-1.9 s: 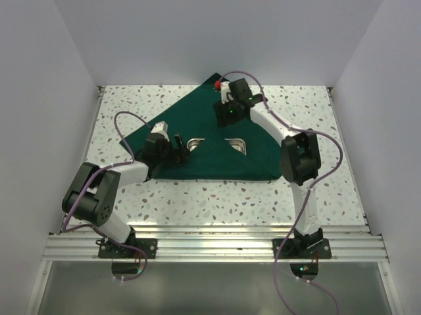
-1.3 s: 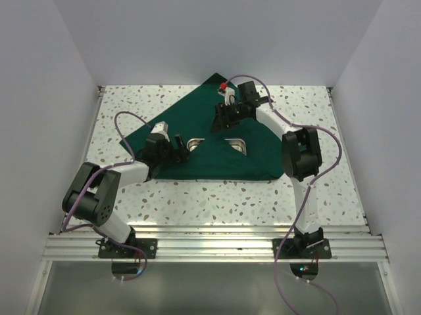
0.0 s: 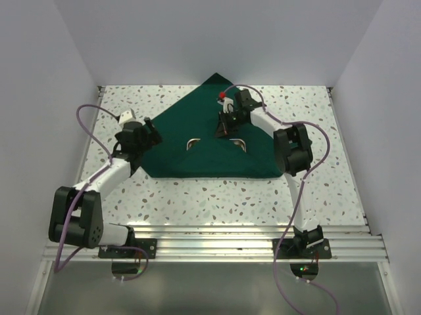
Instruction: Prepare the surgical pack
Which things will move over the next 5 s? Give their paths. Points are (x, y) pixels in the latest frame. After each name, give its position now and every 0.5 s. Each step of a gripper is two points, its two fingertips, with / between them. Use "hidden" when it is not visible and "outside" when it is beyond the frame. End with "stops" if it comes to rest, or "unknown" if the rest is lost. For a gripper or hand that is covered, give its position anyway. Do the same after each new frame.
green surgical drape: (216, 135) (216, 135) (216, 135) (216, 135) (217, 134) (218, 134) (227, 132) (234, 132) (237, 133) stops
robot's left gripper: (139, 143)/(158, 134) (122, 152)/(141, 141) (114, 150)/(128, 138) (122, 142)/(126, 139) (123, 142)/(123, 142) (134, 122)/(134, 122) (177, 106)/(177, 106) (220, 113)/(220, 113) (235, 111)/(235, 111) (240, 115)/(240, 115) (238, 110)/(238, 110)

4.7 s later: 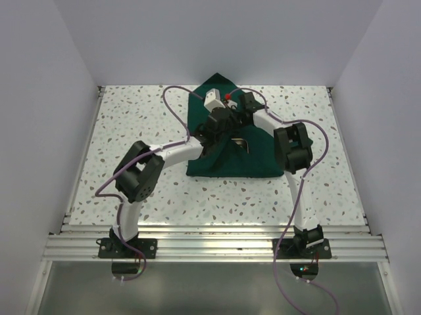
green surgical drape: (238, 133) (239, 134) (239, 135) (239, 135) (239, 135) (239, 135) (239, 135) (238, 134) (237, 133) (230, 131) (222, 129)
robot's left gripper: (241, 113)/(241, 113) (237, 108)/(237, 108) (240, 111)/(240, 111) (249, 127)/(249, 127) (250, 133)/(259, 131) (245, 121)/(257, 120) (205, 131)/(220, 131) (187, 145)/(200, 145) (189, 145)/(193, 145) stops
robot's right gripper: (215, 138)/(217, 139) (214, 133)/(219, 134) (252, 117)/(259, 121) (281, 136)/(290, 142) (309, 140)/(317, 147) (308, 141)/(315, 146) (308, 143)/(312, 146) (308, 143)/(308, 143) (303, 136)/(303, 136) (266, 116)/(266, 116) (214, 112)/(214, 112)

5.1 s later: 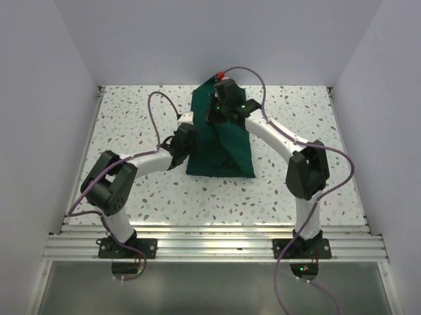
green surgical drape: (220, 129) (219, 129) (218, 129) (217, 129) (218, 129) (218, 129) (217, 129) (217, 129) (216, 129) (216, 129) (217, 142)
robot's left gripper: (192, 144)/(192, 144) (191, 144)/(191, 144) (189, 144)/(189, 144) (189, 145)/(189, 145) (183, 145)/(188, 145) (175, 139)/(192, 139) (182, 138)/(197, 138) (182, 141)/(190, 140) (188, 140)/(189, 140) (188, 140)/(189, 140) (188, 153)/(189, 153)
robot's right gripper: (205, 117)/(205, 117) (194, 131)/(194, 131) (189, 135)/(189, 135) (178, 128)/(184, 129) (184, 111)/(190, 113) (217, 119)/(224, 121) (231, 124)/(238, 126) (235, 133)/(243, 134) (242, 142)/(249, 142) (243, 146)/(245, 146) (245, 160)/(246, 160)

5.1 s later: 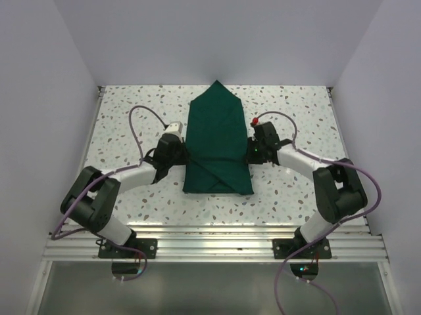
green surgical drape: (217, 144) (219, 155) stops
robot's left gripper: (188, 154)/(189, 154) (184, 167)/(191, 167) (164, 166)/(184, 165) (171, 121)/(188, 117) (184, 103)/(198, 100) (189, 109)/(198, 108) (186, 113)/(195, 110) (188, 112)/(195, 110) (191, 112)/(196, 110) (194, 113)/(194, 113) (193, 113)/(193, 113)
robot's right gripper: (245, 161)/(246, 161) (251, 176)/(258, 177) (248, 150)/(255, 151) (243, 115)/(250, 117) (243, 110)/(251, 113) (241, 112)/(247, 115) (244, 111)/(248, 114) stops

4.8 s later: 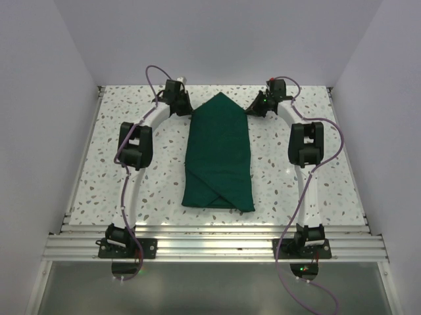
green surgical drape: (219, 157) (218, 156) (218, 156) (218, 161) (219, 176) (220, 186) (220, 191) (219, 192) (219, 192) (219, 183) (219, 154)
robot's left gripper: (194, 113)/(194, 113) (192, 106)/(192, 106) (187, 106)/(187, 106) (185, 115)/(185, 115) (190, 148)/(190, 148) (186, 178)/(186, 178) (183, 191)/(183, 191) (181, 192)/(184, 192) (179, 194)/(186, 193) (187, 189)/(189, 189) (191, 160)/(193, 159)
robot's right gripper: (245, 113)/(245, 113) (246, 110)/(246, 110) (249, 106)/(249, 106) (253, 121)/(253, 121) (257, 157)/(257, 157) (257, 189)/(257, 189) (252, 209)/(252, 209) (248, 209)/(254, 213) (245, 207)/(251, 211) (245, 199)/(247, 200) (244, 149)/(246, 149)

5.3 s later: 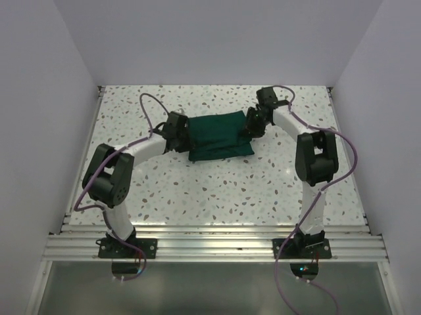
green surgical drape: (219, 136) (220, 136) (220, 136) (219, 137) (218, 140) (217, 143) (217, 143) (217, 143) (217, 143) (217, 144) (218, 150)
robot's left gripper: (192, 148)/(194, 148) (188, 141)/(198, 139) (186, 141)/(196, 139) (186, 149)/(195, 147) (185, 154)/(194, 152) (185, 156)/(194, 154) (185, 156)/(194, 153) (185, 156)/(194, 154) (184, 155)/(193, 153) (180, 140)/(189, 137) (187, 147)/(195, 145)
robot's right gripper: (241, 134)/(247, 137) (238, 123)/(251, 127) (226, 99)/(236, 102) (216, 114)/(224, 116) (216, 121)/(220, 122) (214, 122)/(220, 124) (216, 126)/(222, 128) (220, 131)/(221, 131) (222, 131)/(222, 131) (230, 169)/(231, 169) (233, 176)/(241, 177)

